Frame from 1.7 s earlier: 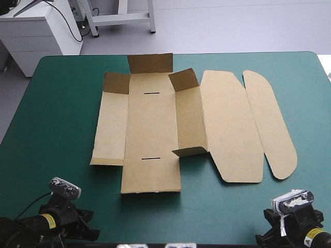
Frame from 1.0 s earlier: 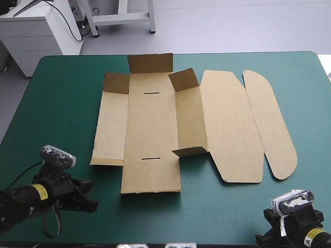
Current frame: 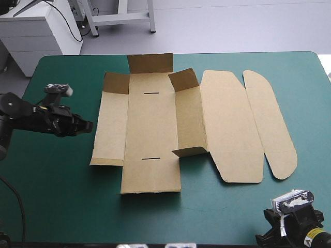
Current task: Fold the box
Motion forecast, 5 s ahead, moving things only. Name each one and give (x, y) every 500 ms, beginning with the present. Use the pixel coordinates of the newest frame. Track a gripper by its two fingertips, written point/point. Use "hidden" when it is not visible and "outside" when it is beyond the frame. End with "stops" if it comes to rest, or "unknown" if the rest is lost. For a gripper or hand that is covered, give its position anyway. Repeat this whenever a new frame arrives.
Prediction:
brown cardboard box: (190, 126) (190, 126) (190, 126) (190, 126) (190, 126) (191, 125) (192, 124) (193, 125) (187, 136) (182, 147) (178, 157)
left gripper: (89, 127)/(89, 129) (86, 129)/(86, 132) (82, 131)/(82, 135) (87, 135)/(85, 139) (105, 142)/(101, 146) (111, 140)/(107, 144) (113, 136)/(110, 139) (116, 130)/(114, 132) (129, 111)/(127, 114) (141, 93)/(140, 96) (149, 84)/(148, 88)
right gripper: (264, 212)/(266, 210) (264, 212)/(266, 210) (264, 212)/(266, 210) (264, 212)/(266, 210) (264, 212)/(266, 210) (264, 212)/(266, 210) (264, 212)/(266, 210) (264, 212)/(266, 209) (265, 209)/(267, 206) (265, 206)/(268, 203) (265, 203)/(268, 201)

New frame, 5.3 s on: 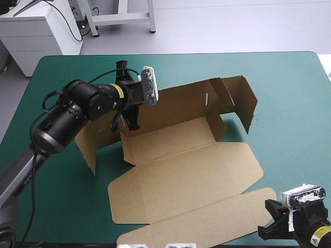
brown cardboard box: (177, 164) (177, 169) (175, 171) (173, 173) (173, 173) (173, 173) (173, 173) (172, 174) (169, 174) (167, 174) (166, 174)
left gripper: (147, 92)/(147, 96) (146, 102)/(145, 105) (149, 106)/(148, 110) (152, 110)/(150, 114) (151, 110)/(150, 114) (151, 110)/(150, 114) (151, 110)/(149, 114) (151, 110)/(149, 114) stops
right gripper: (265, 203)/(268, 200) (270, 197)/(272, 193) (266, 170)/(268, 166) (260, 137)/(261, 134) (246, 100)/(248, 98) (238, 94)/(241, 93) (232, 100)/(234, 99) (236, 107)/(239, 106) (236, 113)/(239, 111) (230, 124)/(232, 122) (227, 134)/(228, 132)

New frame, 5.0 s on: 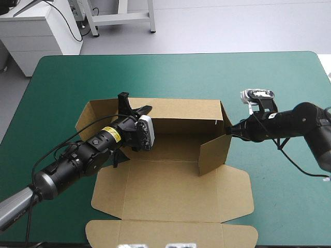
brown cardboard box: (166, 174) (166, 174) (166, 174) (166, 174) (166, 174) (166, 174) (168, 176) (170, 180) stops
left gripper: (152, 107)/(150, 111) (152, 108)/(150, 112) (152, 109)/(150, 113) (153, 109)/(151, 113) (154, 110)/(152, 114) (155, 111)/(153, 114) (157, 114)/(156, 121) (157, 123)/(159, 144) (161, 140)/(162, 143) (147, 107)/(148, 110) (114, 96)/(115, 98)
right gripper: (227, 133)/(228, 131) (225, 142)/(226, 139) (218, 149)/(219, 146) (209, 150)/(209, 146) (208, 140)/(209, 137) (212, 135)/(213, 133) (215, 130)/(219, 127) stops

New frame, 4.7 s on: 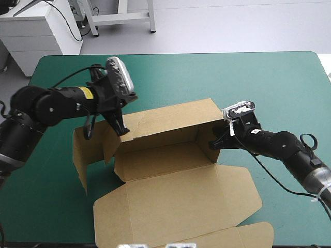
brown cardboard box: (171, 182) (171, 180) (172, 178) (177, 178) (182, 177) (184, 177) (184, 178) (184, 179) (184, 178) (185, 178) (192, 171)
left gripper: (136, 95)/(137, 97) (100, 96)/(101, 99) (65, 98)/(66, 100) (58, 99)/(59, 101) (58, 98)/(59, 100) (59, 97)/(60, 99) (60, 96)/(61, 98) (60, 96)/(61, 98) (62, 95)/(63, 97) (64, 95)/(65, 97) (59, 97)/(60, 99)
right gripper: (213, 131)/(217, 128) (216, 129)/(220, 127) (219, 127)/(224, 126) (226, 132)/(231, 130) (229, 131)/(233, 130) (222, 127)/(229, 126) (218, 130)/(230, 128) (220, 130)/(237, 128) (220, 138)/(236, 136) (223, 143)/(232, 141) (232, 130)/(237, 128)

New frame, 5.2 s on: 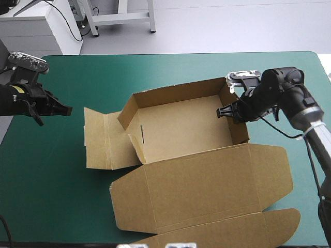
brown cardboard box: (196, 166) (214, 152) (211, 151) (209, 150) (208, 150) (206, 152) (200, 154) (195, 157) (194, 160) (193, 164) (193, 170)
left gripper: (56, 98)/(57, 100) (53, 103)/(54, 105) (85, 104)/(86, 106) (119, 105)/(119, 108) (133, 101)/(133, 104) (140, 99)/(140, 102) (143, 106)/(143, 110) (146, 112)/(144, 116) (143, 114)/(140, 117) (140, 117)/(135, 119) (139, 123)/(134, 124)
right gripper: (236, 122)/(241, 121) (268, 111)/(273, 110) (265, 111)/(270, 110) (261, 111)/(267, 110) (259, 111)/(265, 110) (255, 111)/(261, 110) (248, 112)/(253, 111) (242, 113)/(247, 112) (239, 116)/(244, 115) (236, 119)/(241, 118) (232, 124)/(237, 123)

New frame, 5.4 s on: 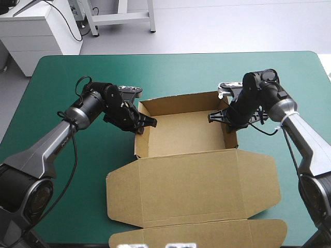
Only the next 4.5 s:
brown cardboard box: (194, 177) (193, 178) (192, 179) (192, 179) (192, 179) (192, 179) (192, 179) (207, 171) (234, 157) (261, 143)
left gripper: (142, 132)/(137, 132) (144, 132)/(139, 132) (148, 136)/(136, 133) (136, 123)/(129, 122) (123, 108)/(122, 109) (106, 117)/(107, 119) (89, 160)/(90, 162) (80, 189)/(81, 191) (76, 197)/(77, 199) (72, 206)/(73, 208)
right gripper: (229, 132)/(233, 131) (229, 135)/(234, 134) (218, 137)/(236, 133) (219, 130)/(239, 126) (221, 123)/(242, 118) (221, 120)/(242, 116) (217, 126)/(237, 122) (235, 124)/(251, 121) (272, 114)/(283, 112) (309, 104)/(315, 103)

